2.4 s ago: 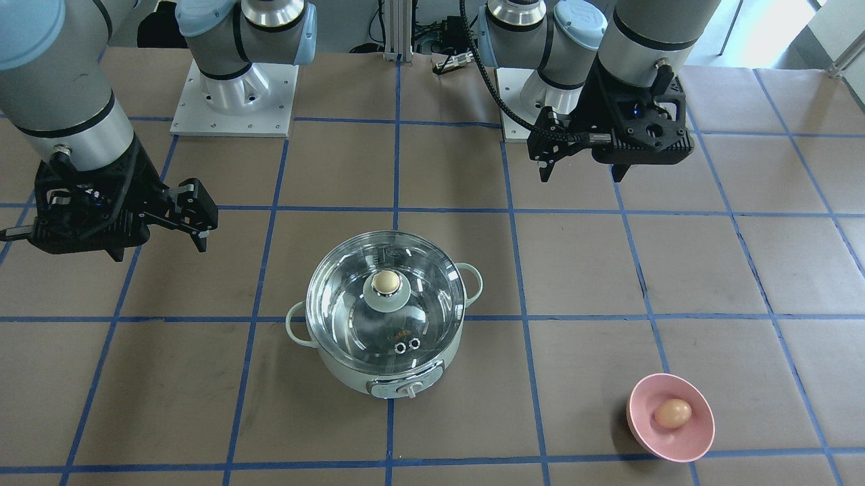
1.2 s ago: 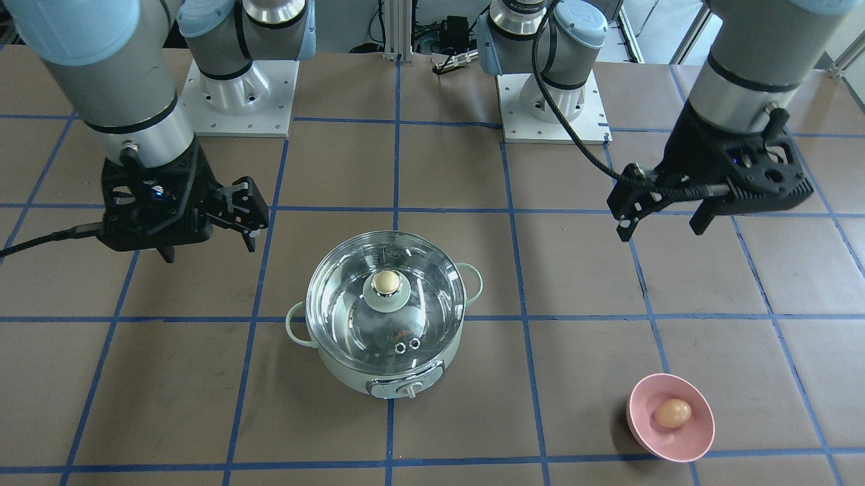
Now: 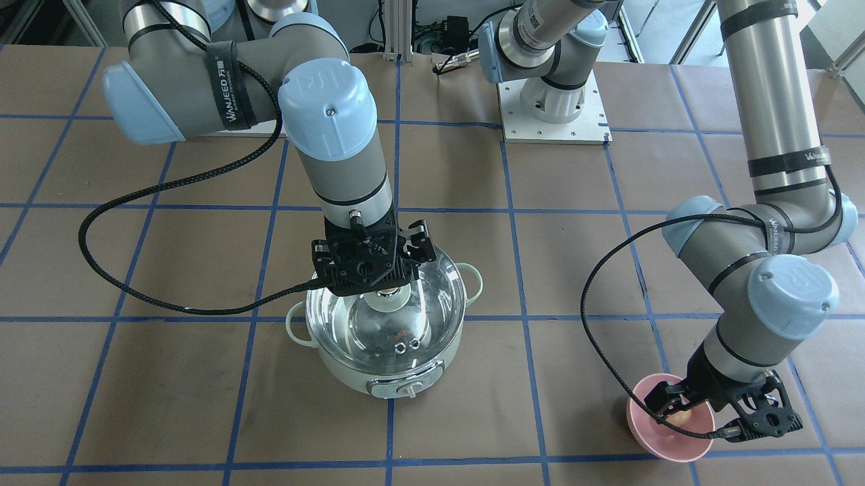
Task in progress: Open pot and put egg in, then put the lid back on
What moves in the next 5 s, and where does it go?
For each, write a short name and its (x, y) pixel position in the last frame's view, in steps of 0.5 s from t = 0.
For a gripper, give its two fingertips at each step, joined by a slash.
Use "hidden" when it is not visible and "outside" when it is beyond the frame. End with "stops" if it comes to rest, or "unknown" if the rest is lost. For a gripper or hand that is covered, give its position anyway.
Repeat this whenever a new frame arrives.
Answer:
glass pot lid: (385, 300) (385, 300) (385, 300) (385, 300) (385, 300) (365, 296) (297, 284) (228, 272) (163, 263) (114, 258) (99, 257)
brown egg: (673, 413) (673, 413) (673, 413) (672, 414) (670, 415) (655, 408) (609, 379) (562, 350) (466, 316) (392, 293) (388, 298)
robot's left gripper: (709, 409)/(657, 420) (703, 411)/(652, 422) (700, 411)/(650, 422) (686, 411)/(638, 421) (680, 411)/(638, 420) (680, 411)/(646, 418) (698, 383)/(662, 390) (613, 352)/(572, 360) (457, 306)/(416, 313) (404, 292)/(367, 300) (404, 298)/(369, 306)
robot's right gripper: (415, 280)/(354, 291) (414, 284)/(355, 294) (411, 281)/(354, 290) (412, 281)/(358, 289) (411, 282)/(360, 290) (407, 283)/(376, 288) (395, 268)/(362, 275) (267, 249)/(229, 257) (162, 237)/(122, 243) (116, 233)/(75, 239) (112, 231)/(71, 238)

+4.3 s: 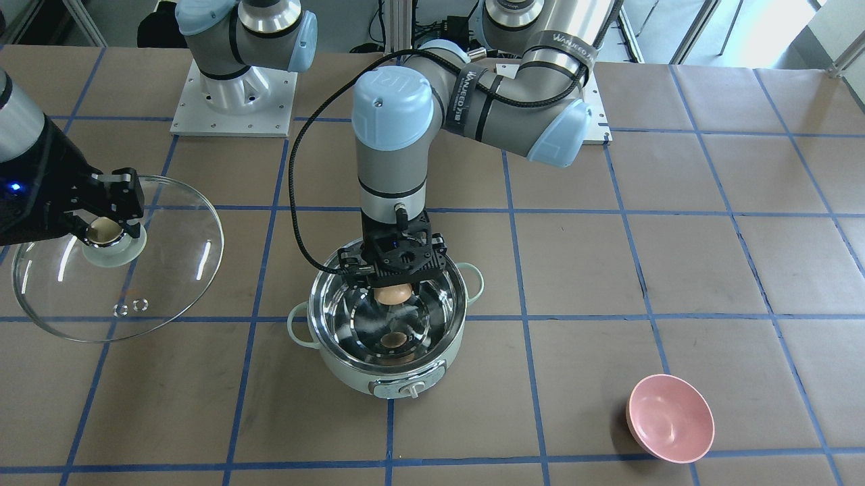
glass pot lid: (119, 258) (103, 257) (98, 257) (97, 256) (97, 256) (116, 254) (150, 252) (231, 256) (328, 270) (369, 282) (381, 291)
brown egg: (393, 292) (389, 296) (389, 306) (389, 314) (389, 312) (389, 310) (388, 309) (384, 305) (382, 303) (384, 306) (386, 310)
robot's left gripper: (408, 291)/(370, 299) (404, 296)/(368, 303) (405, 301)/(370, 308) (406, 301)/(369, 308) (409, 296)/(361, 306) (431, 251)/(372, 260) (513, 168)/(451, 178) (587, 162)/(522, 168) (603, 168)/(537, 170) stops
robot's right gripper: (128, 233)/(86, 239) (111, 232)/(70, 238) (112, 231)/(71, 237) (111, 231)/(70, 238) (112, 231)/(71, 237) (113, 230)/(72, 236) (185, 226)/(145, 233) (291, 232)/(253, 241) (358, 239)/(324, 248) (399, 260)/(367, 270) (406, 273)/(375, 283)

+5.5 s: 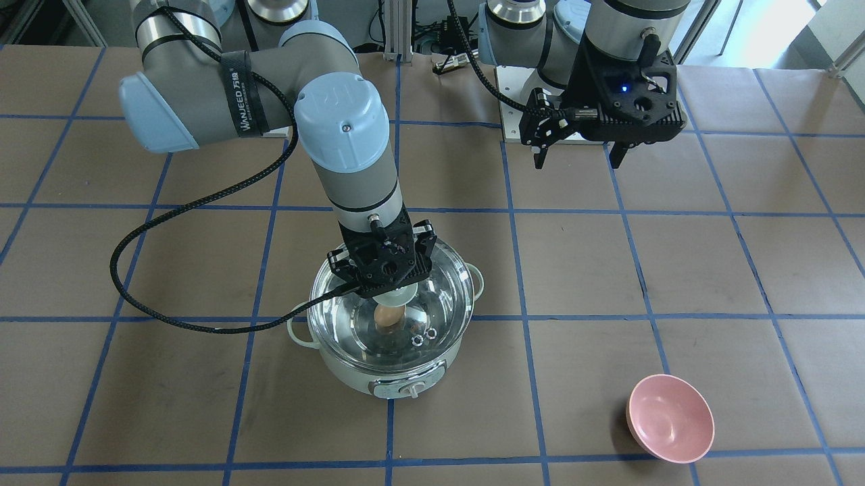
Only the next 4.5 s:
robot's right gripper: (409, 279)/(379, 289) (407, 282)/(377, 292) (406, 281)/(376, 291) (406, 281)/(377, 291) (417, 274)/(363, 294) (411, 265)/(354, 285) (353, 255)/(289, 270) (267, 245)/(195, 251) (216, 225)/(143, 226) (216, 223)/(144, 223)

